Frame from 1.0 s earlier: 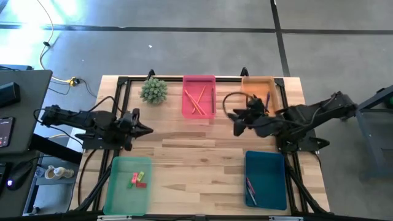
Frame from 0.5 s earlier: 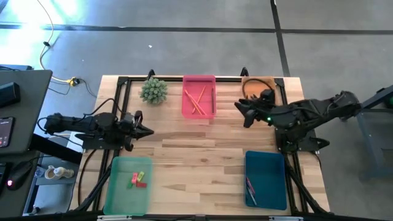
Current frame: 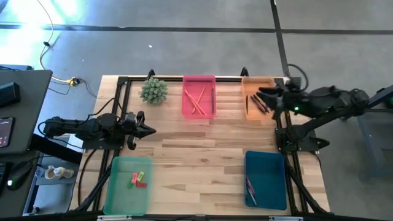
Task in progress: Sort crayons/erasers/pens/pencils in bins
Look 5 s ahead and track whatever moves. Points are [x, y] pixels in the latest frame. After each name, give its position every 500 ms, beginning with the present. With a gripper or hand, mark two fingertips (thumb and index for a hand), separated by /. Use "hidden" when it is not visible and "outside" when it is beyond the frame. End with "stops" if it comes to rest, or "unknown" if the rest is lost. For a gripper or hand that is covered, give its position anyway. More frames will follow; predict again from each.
human hand: outside outside outside outside outside outside outside outside [0, 201]/[6, 189] [1, 182]/[15, 170] [1, 184]/[14, 171]
robot's right gripper: [254, 94]/[257, 90] [275, 93]/[276, 88] [265, 107]/[266, 103] [254, 120]/[254, 116] [248, 130]/[248, 124] [249, 117]/[251, 112] stops

